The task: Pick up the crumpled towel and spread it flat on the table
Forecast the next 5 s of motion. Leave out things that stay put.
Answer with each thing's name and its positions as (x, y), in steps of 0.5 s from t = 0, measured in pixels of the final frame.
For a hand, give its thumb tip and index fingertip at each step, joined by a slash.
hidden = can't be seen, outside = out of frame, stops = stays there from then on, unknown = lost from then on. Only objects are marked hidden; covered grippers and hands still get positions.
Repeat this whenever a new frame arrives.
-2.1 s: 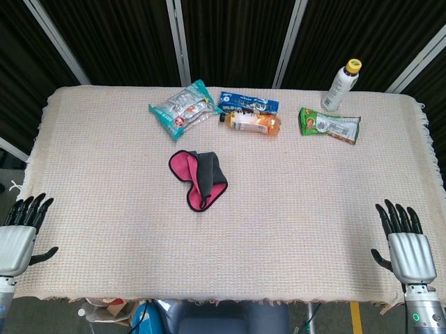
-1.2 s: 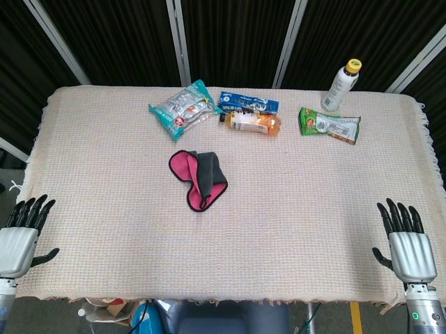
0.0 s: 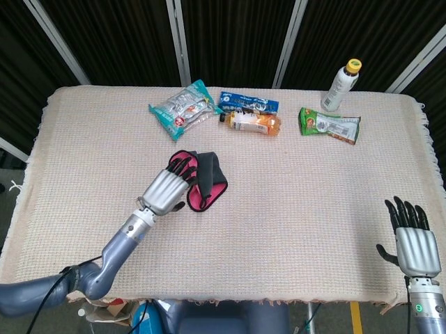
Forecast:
pink and dark gray towel: (200, 178) (200, 178) (200, 178) (200, 178) (200, 178) (200, 178) (200, 178) (202, 177) (233, 162) (257, 151) (258, 153)
left robot hand: (185, 202)/(196, 180) (210, 196)/(220, 179) (205, 198)/(217, 180) (197, 201)/(209, 183) (205, 198)/(213, 186) (210, 195)/(216, 187) (213, 193)/(216, 187) (230, 172)/(230, 168) (260, 132)/(256, 129) (279, 118)/(275, 116) (289, 127)/(284, 125)
right robot hand: (377, 244)/(385, 200) (380, 242)/(390, 197) (380, 242)/(390, 197) (378, 242)/(388, 198) (378, 242)/(389, 198) (378, 242)/(389, 198) (377, 242)/(388, 199) (375, 241)/(386, 197) (374, 237)/(387, 194) (350, 219)/(362, 182) (309, 197)/(317, 170)

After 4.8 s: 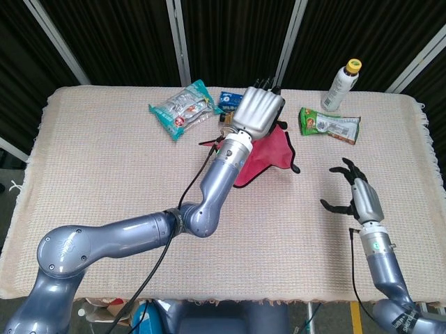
pink and dark gray towel: (257, 152) (259, 153) (259, 153) (259, 153) (259, 155) (260, 156) (263, 152) (259, 154) (252, 165) (246, 180) (241, 193)
left robot hand: (286, 125)/(282, 123) (292, 129)/(287, 127) (293, 131)/(288, 129) (291, 132)/(286, 129) (287, 132)/(282, 130) (272, 129)/(268, 127) (245, 130)/(240, 127) (233, 134)/(230, 130) (219, 157)/(219, 152) (203, 193)/(203, 187) (196, 219)/(195, 214)
right robot hand: (321, 200)/(330, 170) (290, 192)/(297, 171) (282, 186)/(289, 171) (290, 178)/(292, 173) (292, 176)/(294, 171) (305, 159)/(308, 153) (308, 138)/(312, 131) (296, 142)/(300, 135) (290, 166)/(293, 160) (287, 198)/(290, 192) (287, 221)/(289, 215)

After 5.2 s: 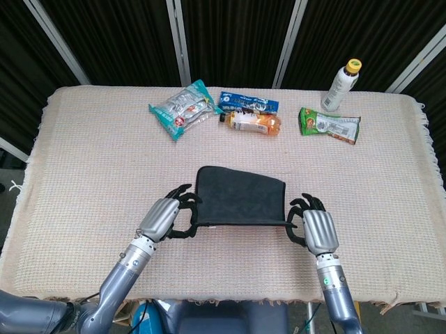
pink and dark gray towel: (239, 198) (236, 206) (235, 210) (233, 214) (233, 217) (234, 220) (235, 224) (236, 230) stops
left robot hand: (194, 228)/(194, 223) (191, 238)/(190, 232) (187, 242)/(186, 237) (186, 249)/(184, 243) (185, 253)/(184, 248) (186, 261)/(185, 256) (189, 266)/(190, 258) (188, 271)/(193, 247) (180, 260)/(188, 230) (174, 251)/(185, 226) (182, 269)/(191, 251)
right robot hand: (288, 228)/(289, 222) (286, 236)/(288, 230) (284, 242)/(286, 237) (283, 248)/(285, 243) (282, 253)/(283, 247) (282, 259)/(283, 253) (284, 263)/(285, 253) (293, 266)/(290, 237) (310, 262)/(310, 224) (324, 254)/(327, 215) (326, 249)/(330, 210)

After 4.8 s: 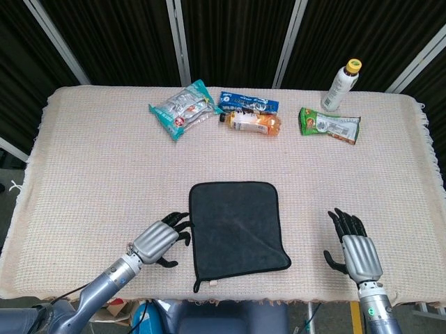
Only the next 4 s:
left robot hand: (178, 263)/(187, 245) (188, 278)/(197, 261) (199, 280)/(203, 269) (202, 275)/(203, 270) (198, 277)/(199, 272) (190, 281)/(193, 273) (186, 278)/(203, 250) (174, 264)/(193, 222) (160, 245)/(171, 198)

